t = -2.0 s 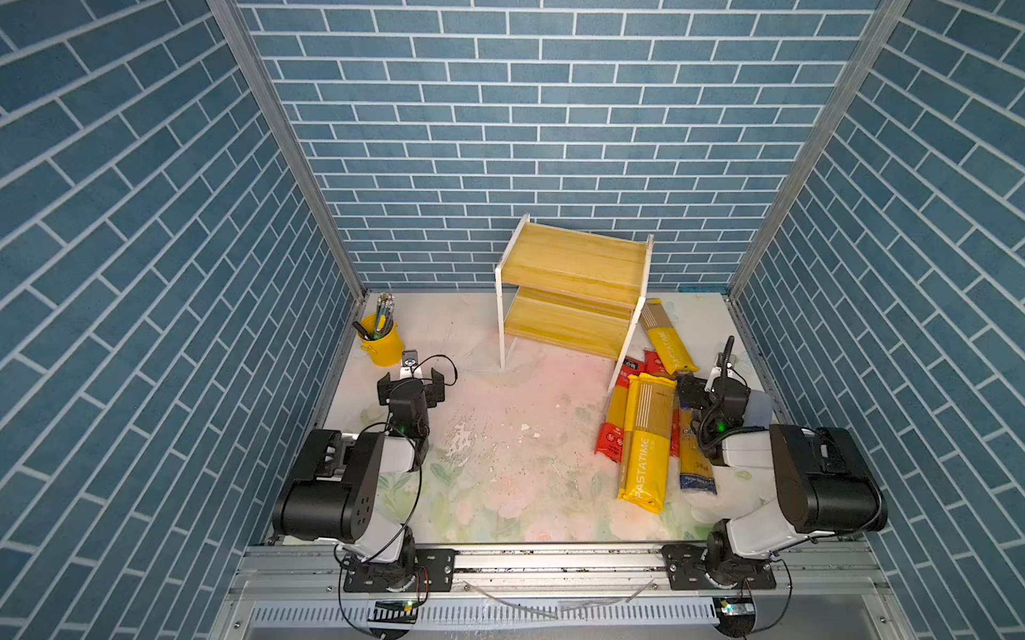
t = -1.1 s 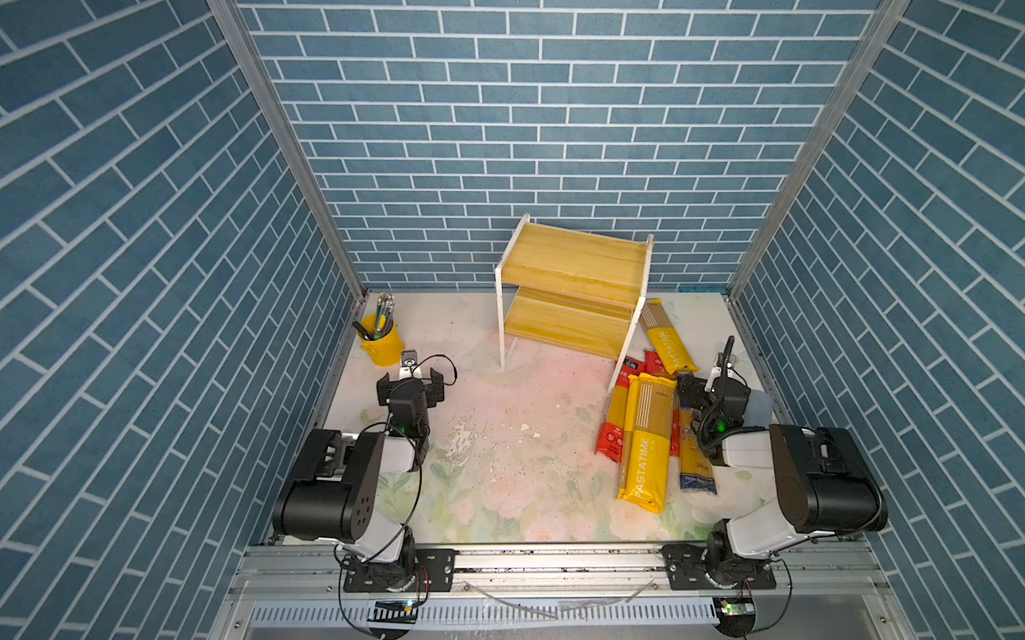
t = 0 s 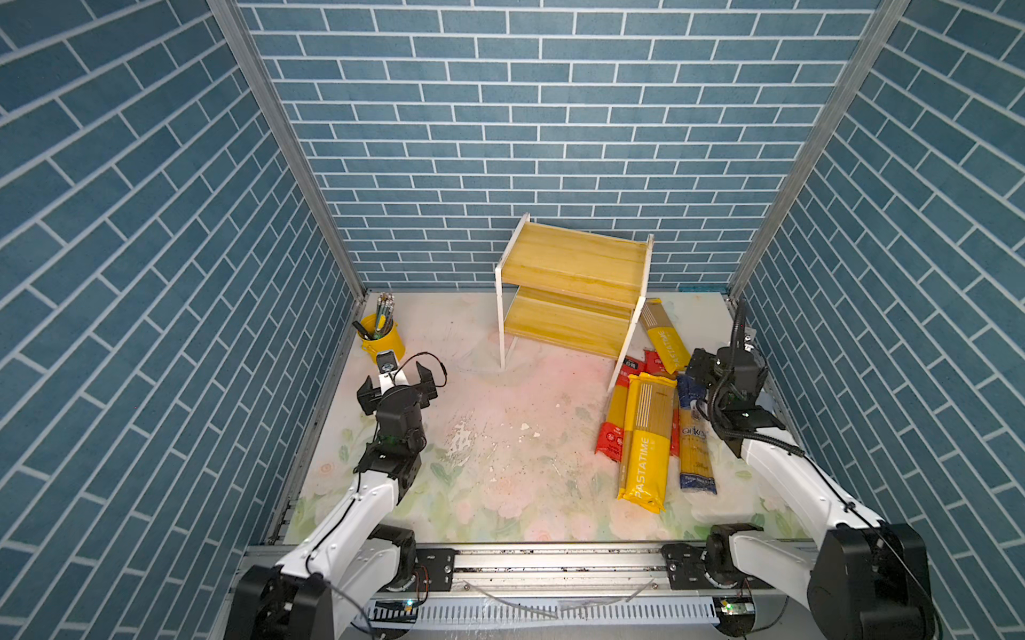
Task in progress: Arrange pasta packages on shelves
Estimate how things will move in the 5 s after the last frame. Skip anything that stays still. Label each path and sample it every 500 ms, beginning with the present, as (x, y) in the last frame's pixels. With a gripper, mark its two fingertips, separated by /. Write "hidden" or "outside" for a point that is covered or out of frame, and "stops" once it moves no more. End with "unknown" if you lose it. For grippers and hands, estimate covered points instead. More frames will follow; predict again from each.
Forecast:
yellow pasta package: (647, 442) (647, 442) (645, 443) (645, 443) (644, 442) (637, 435) (633, 434) (631, 434) (628, 433) (629, 431) (637, 437)
robot's left gripper: (371, 378)/(416, 365) (419, 382)/(448, 370) (526, 415)/(559, 423) (572, 416)/(604, 428) (583, 419)/(612, 430) (595, 434)/(619, 443) (603, 433)/(622, 440) (605, 433)/(623, 439) (595, 424)/(613, 429) (612, 436)/(623, 439) (600, 417)/(612, 419)
robot's right gripper: (704, 352)/(748, 366) (676, 401)/(700, 415) (643, 435)/(672, 455) (637, 428)/(661, 447) (637, 425)/(657, 443) (633, 424)/(648, 440) (634, 421)/(645, 434) (635, 423)/(642, 432) (635, 421)/(640, 429) (625, 424)/(632, 432) (635, 430)/(638, 434)

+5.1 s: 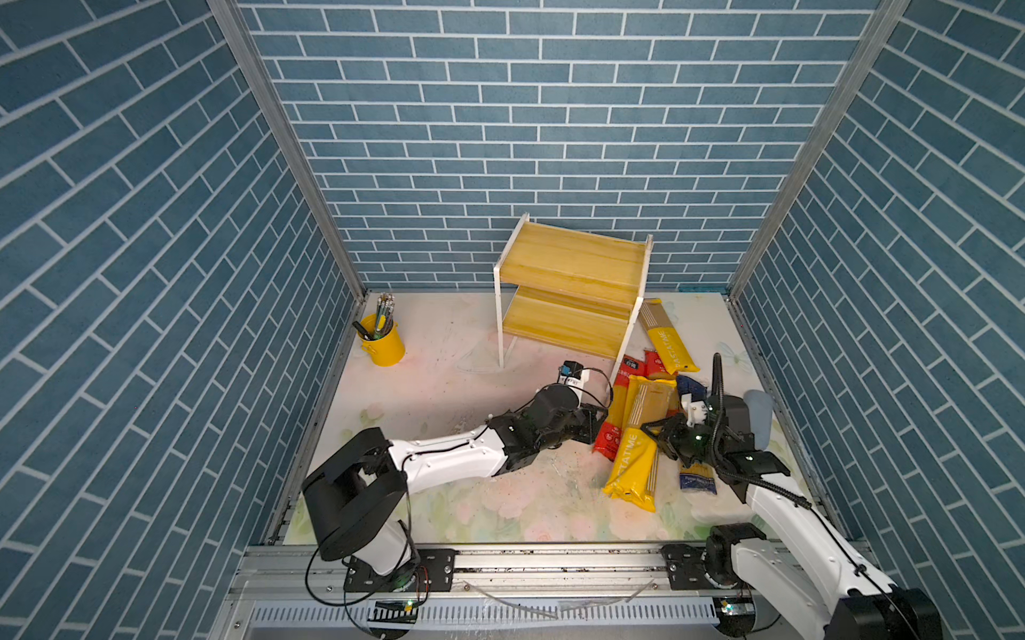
yellow pasta package: (639, 438) (658, 351) (637, 265) (571, 237) (550, 242) (545, 247) stops
robot's left gripper: (596, 410)/(608, 413) (564, 376)/(579, 379) (531, 363)/(548, 364) (499, 368)/(518, 368) (489, 376)/(508, 375) (493, 381)/(512, 380) (500, 382)/(518, 380) (513, 373)/(540, 375) (583, 393)/(614, 408) (605, 429)/(631, 439) (611, 439)/(636, 448)
robot's right gripper: (642, 426)/(645, 430) (671, 346)/(673, 351) (644, 253)/(646, 258) (568, 213)/(570, 218) (552, 232)/(554, 236) (549, 234)/(553, 241) (559, 225)/(565, 235) (591, 247)/(599, 254) (669, 327)/(680, 332) (654, 418)/(663, 424) (647, 444)/(662, 456)

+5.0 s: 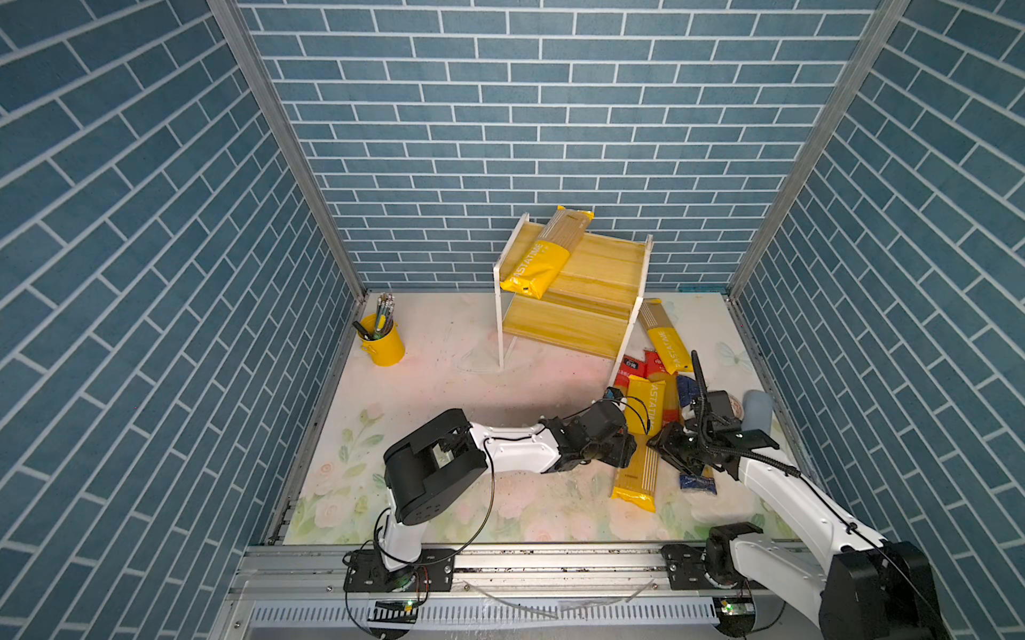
yellow pasta package: (641, 442) (639, 440) (638, 435) (647, 425) (666, 369) (672, 304) (650, 260) (616, 237) (610, 233) (601, 244) (589, 249)
robot's left gripper: (611, 439)/(636, 448) (612, 439)/(635, 447) (611, 439)/(634, 446) (608, 409)/(632, 418) (588, 389)/(616, 402) (577, 381)/(607, 395) (556, 376)/(589, 390) (536, 372)/(569, 384) (517, 381)/(551, 389) stops
robot's right gripper: (648, 444)/(662, 456) (633, 442)/(644, 453) (630, 443)/(635, 450) (640, 435)/(643, 439) (661, 376)/(665, 381) (669, 314)/(672, 318) (647, 264)/(649, 269) (608, 240)/(610, 246) (603, 240)/(605, 246) (595, 253)/(597, 259) (581, 252)/(584, 258)

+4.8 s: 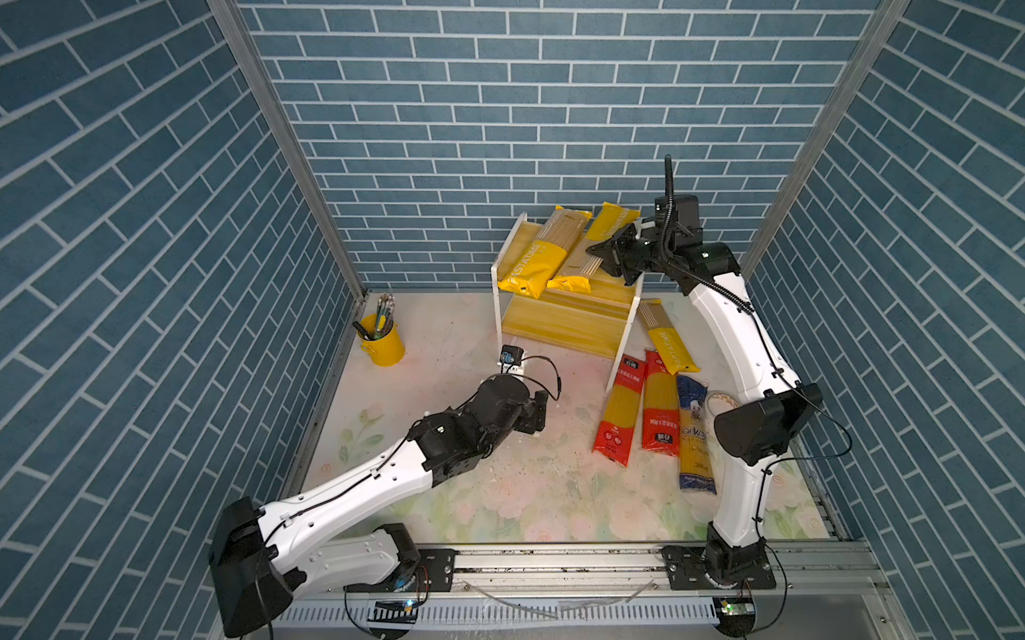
robot's left gripper: (514, 387)/(547, 394) (517, 387)/(550, 395) (517, 387)/(550, 394) (518, 387)/(551, 394) (519, 387)/(552, 393) (519, 388)/(552, 394) (520, 388)/(553, 395) (523, 382)/(558, 390) (561, 379)/(600, 397) (592, 397)/(632, 417) (588, 405)/(627, 420)
robot's right gripper: (586, 250)/(589, 256) (574, 254)/(576, 260) (566, 253)/(568, 258) (567, 254)/(570, 259) (572, 257)/(575, 261) (572, 263)/(576, 270) (576, 261)/(583, 275) (604, 261)/(612, 270) (688, 307)/(699, 316) (699, 348)/(710, 360) (699, 362)/(709, 377)

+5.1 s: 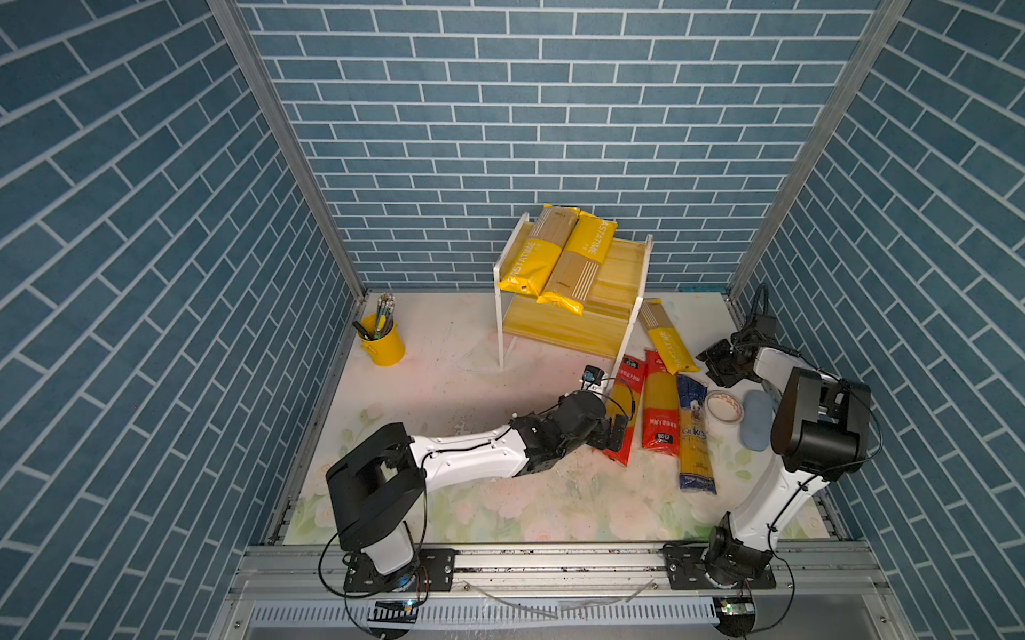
yellow pasta package: (666, 336) (666, 336) (663, 334) (657, 339) (647, 368) (642, 384) (641, 384) (638, 384) (635, 382) (638, 380) (653, 378)
robot's left gripper: (587, 405)/(627, 420) (587, 408)/(626, 422) (588, 408)/(626, 422) (589, 408)/(627, 422) (586, 405)/(624, 417) (592, 409)/(629, 419) (602, 415)/(631, 412) (614, 414)/(639, 408) (615, 414)/(639, 408) (615, 414)/(639, 408) (603, 416)/(628, 409)
robot's right gripper: (697, 357)/(706, 372) (690, 358)/(697, 374) (688, 360)/(689, 366) (686, 347)/(686, 348) (668, 398)/(668, 398) (665, 412)/(675, 423) (655, 396)/(666, 407) (643, 383)/(652, 393) (636, 378)/(644, 388) (633, 380)/(635, 384) (656, 376)/(658, 381)

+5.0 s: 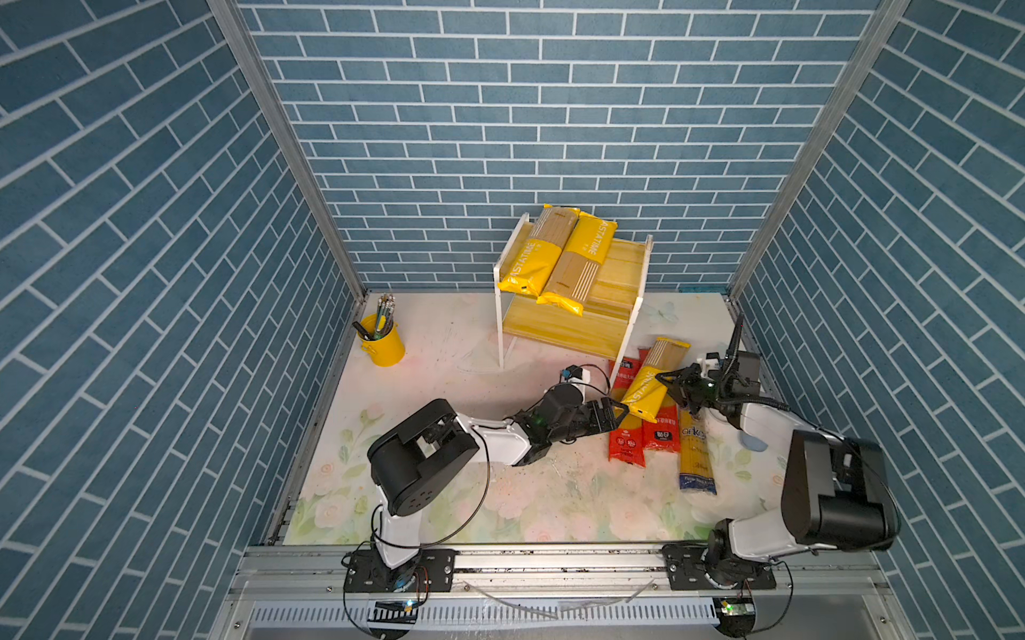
yellow pasta package: (653, 378) (690, 333) (658, 248) (638, 254) (617, 260) (612, 263) (613, 265) stops
robot's left gripper: (603, 416)/(628, 409) (578, 386)/(608, 384) (539, 379)/(576, 380) (532, 385)/(570, 387) (532, 386)/(569, 387) (531, 387)/(568, 388) (532, 386)/(570, 388) (534, 387)/(572, 388) (535, 386)/(573, 388) (540, 390)/(577, 393) (551, 396)/(588, 402)
robot's right gripper: (656, 376)/(658, 381) (694, 331)/(695, 335) (663, 246)/(665, 250) (632, 261)/(635, 266) (616, 261)/(620, 265) (612, 259)/(618, 265) (617, 257)/(625, 265) (620, 254)/(629, 263) (622, 259)/(631, 267) (617, 267)/(626, 274) (672, 281)/(681, 289)

